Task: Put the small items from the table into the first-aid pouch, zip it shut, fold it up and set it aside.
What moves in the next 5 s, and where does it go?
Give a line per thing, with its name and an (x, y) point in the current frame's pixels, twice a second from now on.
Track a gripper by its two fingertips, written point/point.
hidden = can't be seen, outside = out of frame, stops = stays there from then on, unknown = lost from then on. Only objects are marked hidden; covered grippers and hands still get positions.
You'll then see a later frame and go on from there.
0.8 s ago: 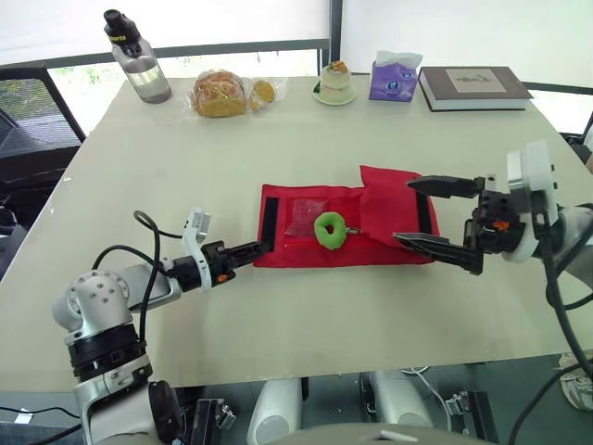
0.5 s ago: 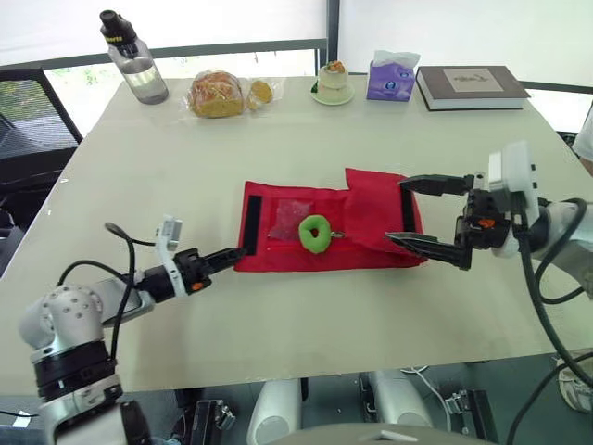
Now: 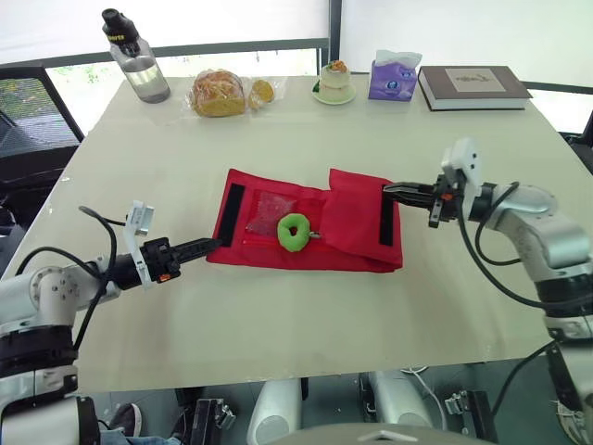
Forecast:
red first-aid pouch: (308, 224) (320, 218) (333, 212) (342, 207) (346, 206) (352, 208) (357, 211) (359, 211) stops
left gripper: (221, 244)/(220, 240) (270, 230)/(269, 226) (318, 216)/(318, 212) (348, 213)/(348, 210) (356, 221)/(355, 218) (376, 225)/(375, 222) (389, 237)/(385, 228) (394, 245)/(385, 229) (396, 230)/(388, 215) (396, 202)/(392, 198) (397, 256)/(391, 249)
right gripper: (383, 192)/(384, 187) (368, 207)/(370, 202) (354, 222)/(356, 217) (346, 227)/(348, 222) (371, 224)/(373, 220) (427, 234)/(429, 230) (447, 237)/(449, 233) (449, 236)/(451, 232) (451, 236)/(453, 233) (448, 237)/(453, 231) (443, 246)/(459, 224)

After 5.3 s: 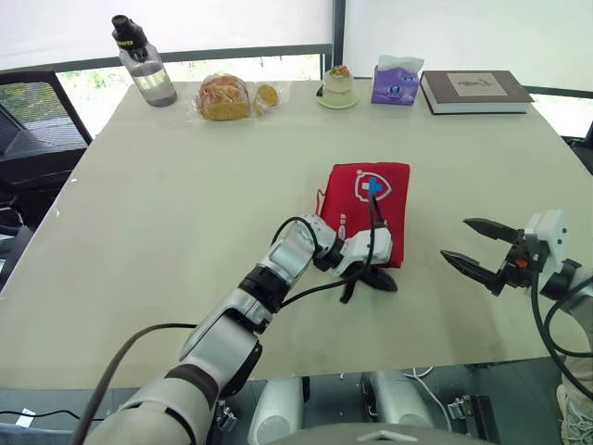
red first-aid pouch: (365, 214) (363, 214) (361, 212) (359, 212) (354, 213) (351, 213) (349, 214) (347, 213) (349, 213) (392, 182) (456, 151)
left gripper: (397, 289)/(390, 280) (414, 213)/(408, 209) (392, 174)/(386, 172) (373, 143)/(366, 140) (315, 144)/(299, 123) (275, 189)/(259, 149) (261, 239)/(254, 191) (264, 236)/(256, 188) (272, 230)/(264, 181) (287, 210)/(275, 164) (314, 186)/(296, 146)
right gripper: (440, 251)/(463, 221) (442, 251)/(466, 221) (445, 253)/(469, 223) (441, 246)/(465, 217) (431, 235)/(453, 206) (412, 232)/(425, 211) (387, 233)/(390, 225) (404, 218)/(401, 213) (380, 230)/(376, 223) (406, 204)/(403, 196) (457, 171)/(465, 159)

